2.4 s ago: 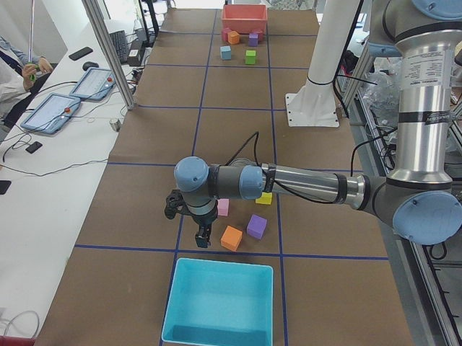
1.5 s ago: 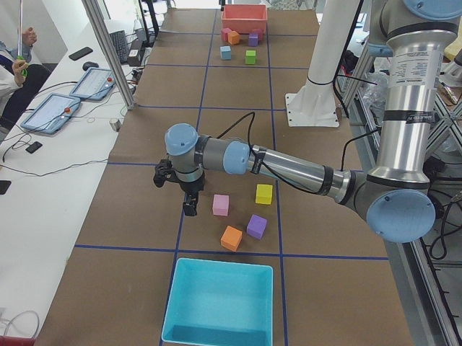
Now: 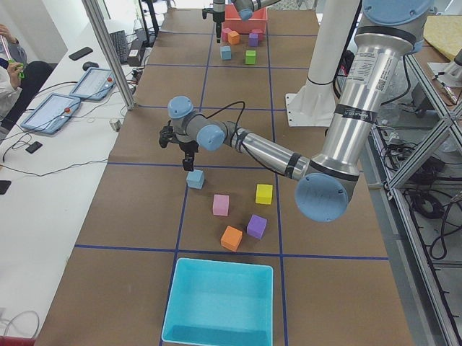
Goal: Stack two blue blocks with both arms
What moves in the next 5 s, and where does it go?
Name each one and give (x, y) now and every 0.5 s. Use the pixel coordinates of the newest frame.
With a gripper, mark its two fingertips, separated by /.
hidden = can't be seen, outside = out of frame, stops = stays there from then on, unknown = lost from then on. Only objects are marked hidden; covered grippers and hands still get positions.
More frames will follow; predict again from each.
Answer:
light blue block: (195, 180) (195, 180) (195, 180) (195, 180) (195, 180) (195, 180) (195, 180) (195, 180) (195, 178) (194, 169) (193, 160)
robot's left gripper: (191, 170)/(196, 153) (193, 172)/(197, 156) (194, 176)/(199, 160) (193, 180)/(198, 164) (190, 182)/(195, 166) (194, 183)/(199, 167) (196, 184)/(201, 168) (197, 185)/(202, 171) (198, 184)/(202, 174) (198, 180)/(200, 171) (196, 172)/(198, 163)
robot's right gripper: (218, 42)/(218, 35) (221, 47)/(220, 40) (223, 49)/(222, 42) (224, 49)/(223, 43) (225, 50)/(224, 44) (225, 51)/(224, 44) (226, 52)/(225, 45) (227, 55)/(225, 48) (226, 56)/(224, 50) (225, 56)/(224, 51) (222, 54)/(221, 50)

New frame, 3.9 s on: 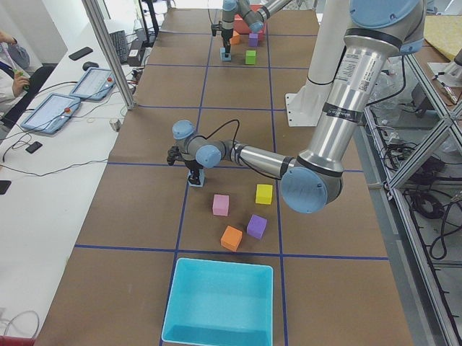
light blue block: (195, 180) (194, 171) (193, 162) (192, 153) (191, 143) (191, 139) (191, 138) (191, 137) (191, 137) (191, 135) (198, 118)
light blue block: (225, 54) (223, 54) (220, 53) (217, 53) (215, 69) (213, 80) (212, 89) hidden hidden hidden hidden
robot's left gripper: (198, 184)/(202, 174) (198, 181)/(201, 172) (196, 174)/(199, 165) (195, 159)/(197, 150) (195, 148)/(196, 140) (195, 144)/(196, 136) (195, 142)/(196, 134) (195, 142)/(196, 134) (195, 142)/(196, 134) (195, 141)/(196, 133) (200, 122)/(200, 114)
robot's right gripper: (226, 56)/(225, 50) (225, 56)/(224, 51) (223, 54)/(222, 50) (217, 55)/(216, 50) (215, 71)/(215, 66) (213, 83)/(214, 78) (211, 92)/(212, 87) (212, 100)/(213, 95) (215, 104)/(216, 98) (215, 105)/(216, 97) (204, 91)/(207, 82)

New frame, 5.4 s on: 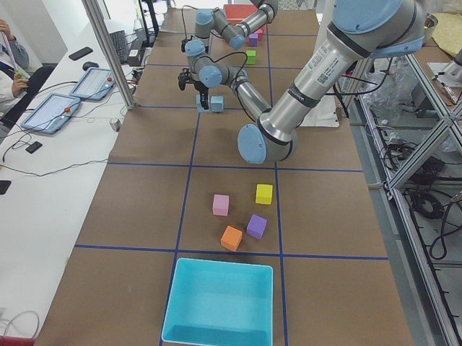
light blue block: (203, 104) (208, 100) (213, 96) stops
robot's left gripper: (206, 109)/(207, 101) (213, 101)/(213, 95) (219, 99)/(219, 92) (220, 99)/(220, 92) (219, 99)/(220, 92) (219, 99)/(219, 93) (219, 99)/(219, 93) (219, 99)/(219, 92) (217, 100)/(218, 88) (211, 96)/(213, 84) (201, 99)/(203, 85)
robot's right gripper: (198, 79)/(200, 71) (196, 73)/(198, 65) (197, 72)/(198, 64) (197, 72)/(198, 64) (197, 72)/(198, 64) (197, 72)/(198, 64) (198, 72)/(198, 64) (198, 73)/(198, 64) (197, 72)/(198, 64) (196, 67)/(196, 59) (198, 56)/(197, 48)

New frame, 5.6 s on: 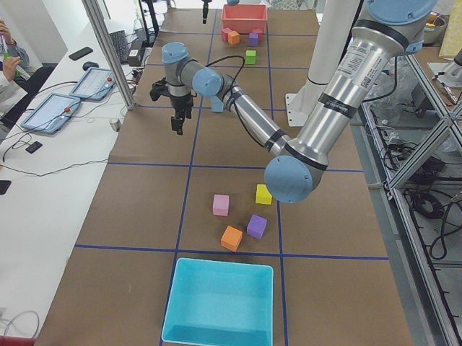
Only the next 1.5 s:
robot's left gripper: (181, 134)/(189, 119) (172, 186)/(182, 168) (187, 227)/(196, 204) (196, 235)/(203, 211)
robot's right gripper: (204, 23)/(204, 16) (216, 9)/(217, 2) (221, 6)/(222, 0) (221, 6)/(223, 0)

